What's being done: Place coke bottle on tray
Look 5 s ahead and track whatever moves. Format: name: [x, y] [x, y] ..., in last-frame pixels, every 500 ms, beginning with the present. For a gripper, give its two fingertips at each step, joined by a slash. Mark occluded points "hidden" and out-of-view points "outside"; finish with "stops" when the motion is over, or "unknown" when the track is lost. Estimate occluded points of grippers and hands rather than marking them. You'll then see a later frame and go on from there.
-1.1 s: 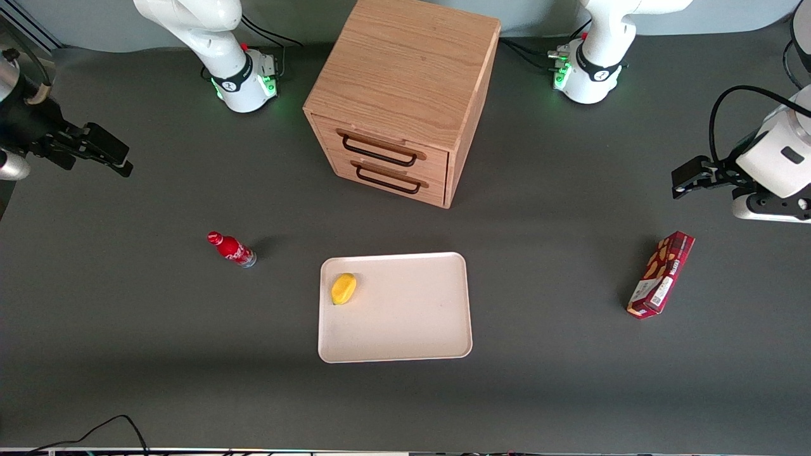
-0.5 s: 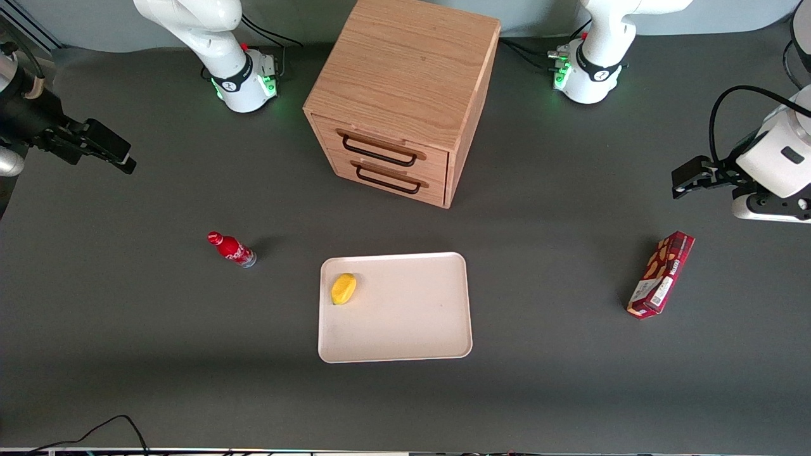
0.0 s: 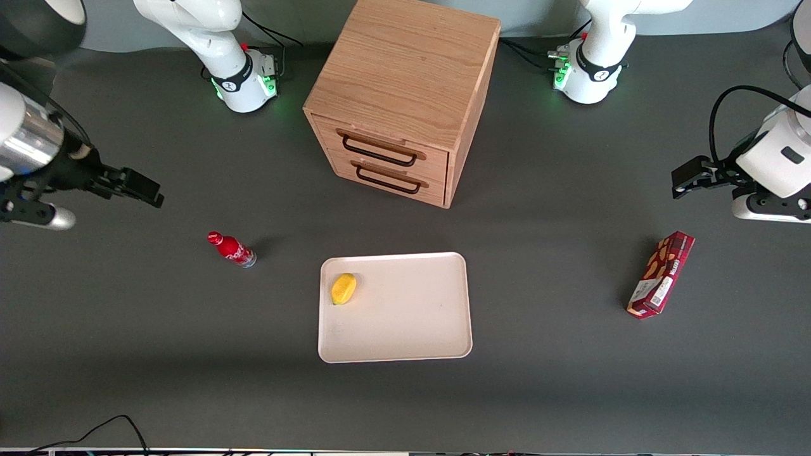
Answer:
red coke bottle: [232, 250] [232, 250] [232, 250] [232, 250] [232, 250] [230, 254] [228, 261] [263, 290] [313, 324] [332, 330] [335, 333]
gripper: [113, 193]/[159, 201] [167, 231]/[206, 237] [188, 233]/[222, 238] [196, 235]/[229, 241] [204, 238]/[231, 243] [217, 241]/[228, 243] [169, 239]/[184, 239] [252, 272]/[267, 273] [298, 316]/[311, 318] [314, 319]/[326, 322] [303, 327]/[326, 332]

